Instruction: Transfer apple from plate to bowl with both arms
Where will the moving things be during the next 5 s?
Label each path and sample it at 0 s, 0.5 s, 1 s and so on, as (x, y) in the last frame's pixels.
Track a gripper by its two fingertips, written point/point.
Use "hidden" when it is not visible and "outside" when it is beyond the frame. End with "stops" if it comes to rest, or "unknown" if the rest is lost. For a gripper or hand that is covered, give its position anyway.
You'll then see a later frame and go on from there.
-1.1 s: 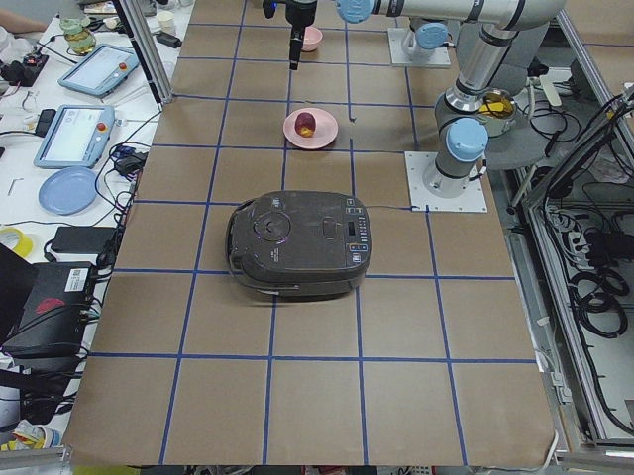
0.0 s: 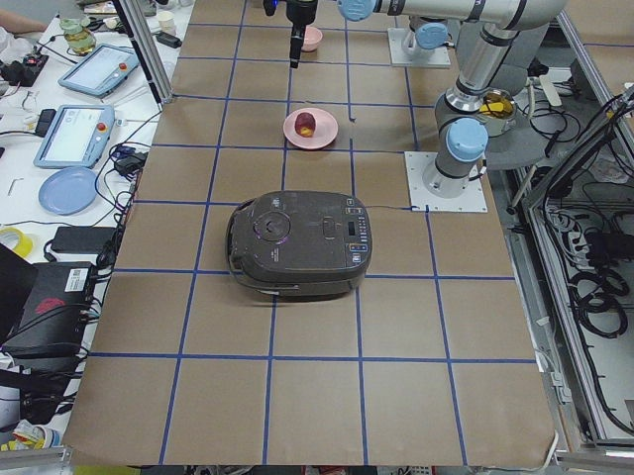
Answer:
robot's left gripper: (294, 70)/(297, 50) (294, 71)/(297, 52) (294, 75)/(296, 55) (294, 76)/(295, 56) (294, 77)/(296, 57) (294, 77)/(296, 57) (295, 79)/(297, 60) (300, 109)/(301, 91) (304, 127)/(305, 109) (305, 133)/(305, 116) (305, 130)/(306, 118)
robot's right gripper: outside outside outside outside outside outside outside outside (310, 27)/(312, 17) (309, 41)/(309, 33) (307, 38)/(307, 38)

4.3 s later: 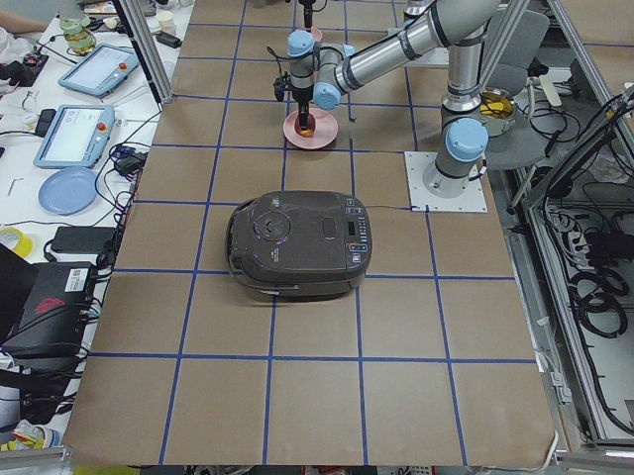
red apple: (305, 125) (304, 119) (302, 113) (300, 107) (300, 105) (301, 90) (303, 73) stops
small pink bowl: (308, 39) hidden hidden hidden hidden hidden (307, 73) stops
robot's left gripper: (305, 131)/(305, 114) (305, 132)/(306, 120) (305, 125)/(305, 113) (300, 115)/(301, 103) (301, 113)/(301, 100) (301, 108)/(301, 95) (304, 80)/(301, 67) (309, 73)/(306, 60) (308, 76)/(305, 63) (307, 80)/(305, 63) (301, 74)/(299, 55)
robot's right gripper: (309, 39)/(311, 30) (308, 40)/(308, 37) (305, 41)/(305, 41) (304, 62)/(304, 61) (308, 68)/(308, 68) (293, 50)/(294, 42) (283, 7)/outside outside outside stops

